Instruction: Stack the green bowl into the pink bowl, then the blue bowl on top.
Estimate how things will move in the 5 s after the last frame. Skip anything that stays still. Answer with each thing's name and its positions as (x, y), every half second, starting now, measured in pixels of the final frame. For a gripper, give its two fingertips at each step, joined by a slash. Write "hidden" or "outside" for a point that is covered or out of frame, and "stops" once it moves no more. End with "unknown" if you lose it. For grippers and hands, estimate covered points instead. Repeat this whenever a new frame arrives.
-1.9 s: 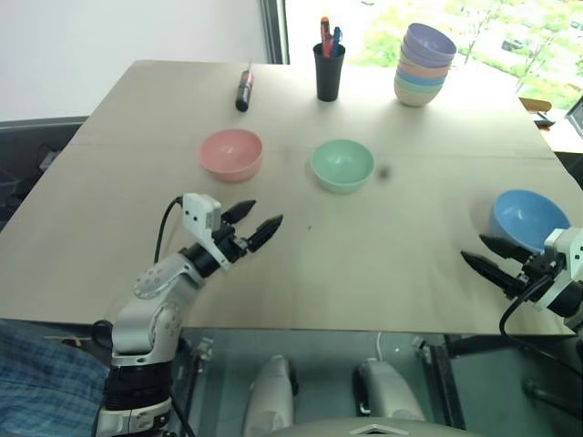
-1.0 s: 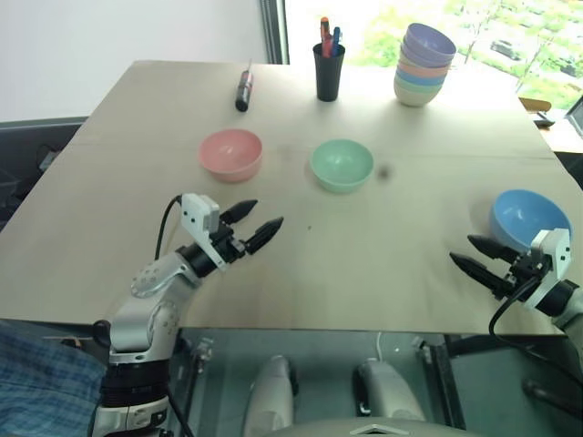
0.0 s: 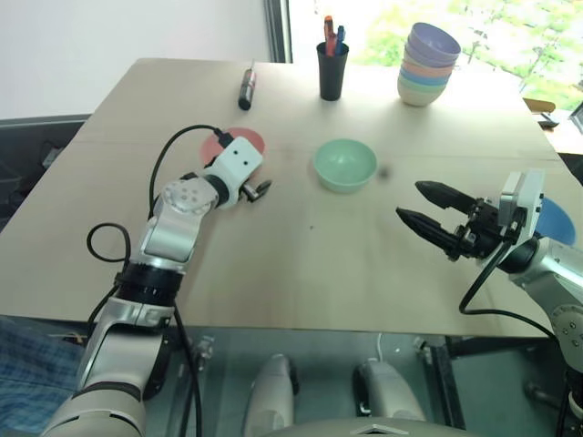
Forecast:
pink bowl: (231, 155) (234, 154) (234, 153) (293, 151) (320, 208) (323, 225) (325, 233) (330, 233) (328, 233) (327, 233) (324, 230)
green bowl: (343, 166) (343, 166) (343, 166) (343, 166) (343, 166) (343, 166) (343, 166) (342, 165) (342, 164) (343, 165) (335, 184)
left gripper: (242, 165)/(271, 181) (240, 167)/(262, 185) (244, 168)/(257, 182) (294, 178)/(302, 186) (312, 229)/(313, 246) (321, 211)/(315, 252) (275, 164)/(288, 202) (228, 160)/(256, 195) (201, 174)/(234, 206) (187, 182)/(224, 213) (209, 171)/(239, 205)
right gripper: (415, 183)/(396, 209) (419, 185)/(399, 210) (420, 185)/(400, 210) (420, 185)/(399, 211) (420, 187)/(399, 213) (418, 189)/(398, 214) (416, 182)/(397, 207) (390, 177)/(376, 199) (365, 175)/(359, 194) (350, 181)/(350, 193) (341, 192)/(345, 213)

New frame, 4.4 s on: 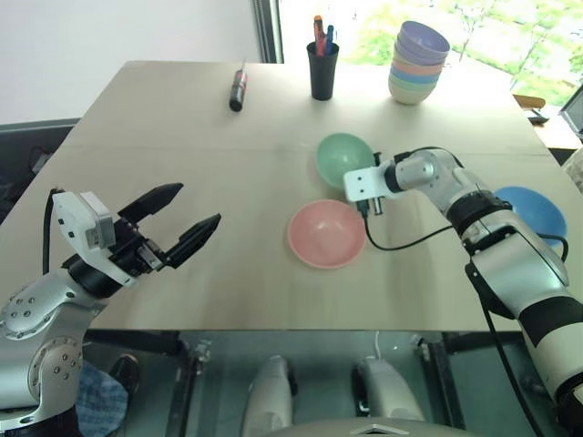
green bowl: (345, 161) (336, 180) (328, 200) (322, 217) (327, 226) (331, 232) stops
blue bowl: (530, 222) (530, 222) (530, 222) (530, 222) (530, 222) (532, 222) (536, 222) (516, 201) (434, 172) (362, 184) (337, 210)
left gripper: (183, 184)/(220, 215) (205, 173)/(236, 206) (226, 163)/(252, 198) (243, 152)/(264, 188) (288, 149)/(302, 188) (320, 147)/(330, 189) (330, 148)/(339, 191) (325, 150)/(334, 192) (284, 163)/(296, 202) (242, 177)/(257, 215) (227, 184)/(242, 221)
right gripper: (352, 178)/(351, 188) (343, 190)/(346, 209) (333, 202)/(342, 229) (327, 207)/(338, 244) (431, 202)/(417, 220) (499, 208)/(472, 220) (511, 227)/(491, 245) (489, 214)/(479, 222) (420, 193)/(408, 203) (357, 202)/(346, 220) (332, 224)/(331, 248)

